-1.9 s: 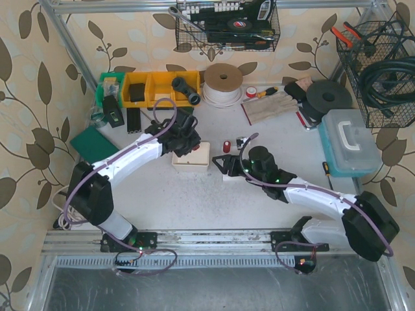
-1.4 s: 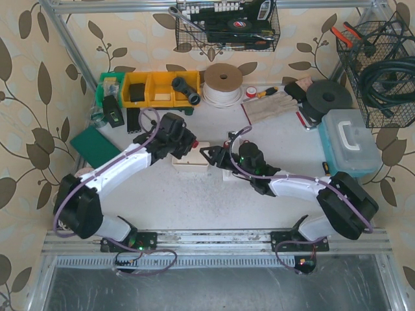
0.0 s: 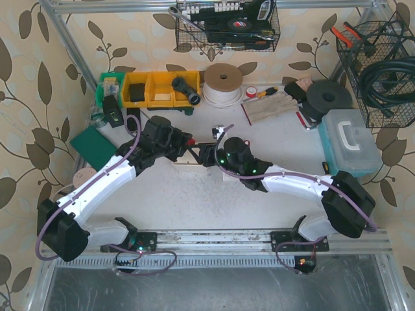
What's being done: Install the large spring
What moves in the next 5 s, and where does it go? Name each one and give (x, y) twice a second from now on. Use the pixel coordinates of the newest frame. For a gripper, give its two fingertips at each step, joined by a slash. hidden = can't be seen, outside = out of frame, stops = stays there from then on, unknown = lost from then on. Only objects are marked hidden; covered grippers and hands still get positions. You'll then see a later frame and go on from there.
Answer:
large red spring: (189, 141) (190, 143) (190, 145) (191, 145) (193, 145) (209, 149) (223, 152) (236, 156) (237, 161) hidden hidden
robot's left gripper: (189, 143)/(191, 136) (188, 144)/(191, 137) (190, 145)/(192, 138) (190, 145)/(192, 138) (189, 148)/(195, 132) (182, 140)/(195, 127) (177, 155)/(193, 151) (174, 149)/(191, 147) (174, 157)/(190, 157) (173, 160)/(189, 160) (164, 161)/(182, 160)
robot's right gripper: (189, 147)/(199, 146) (188, 147)/(198, 146) (186, 145)/(195, 144) (187, 145)/(192, 144) (188, 147)/(193, 146) (205, 149)/(211, 148) (227, 157)/(233, 155) (235, 159)/(241, 156) (237, 163)/(243, 161) (234, 162)/(240, 160) (227, 164)/(233, 161)

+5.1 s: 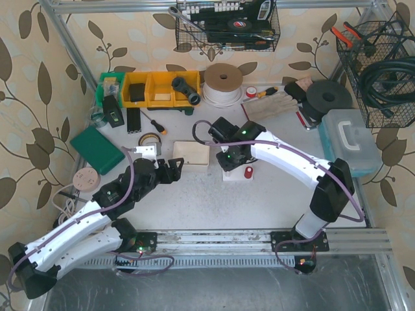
robot's left gripper: (164, 161)/(182, 160) (162, 160)/(180, 159) (161, 161)/(180, 160) (161, 161)/(180, 160) (161, 161)/(180, 160) (159, 161)/(178, 160) (129, 140)/(154, 136) (103, 155)/(125, 149) (118, 151)/(138, 150) stops
robot's right gripper: (226, 166)/(232, 162) (226, 169)/(232, 166) (227, 170)/(233, 167) (226, 173)/(231, 170) (225, 176)/(231, 173) (218, 169)/(237, 158) (268, 141)/(297, 138) (290, 148)/(317, 152) (277, 147)/(302, 146) (275, 142)/(300, 140) (275, 143)/(299, 140)

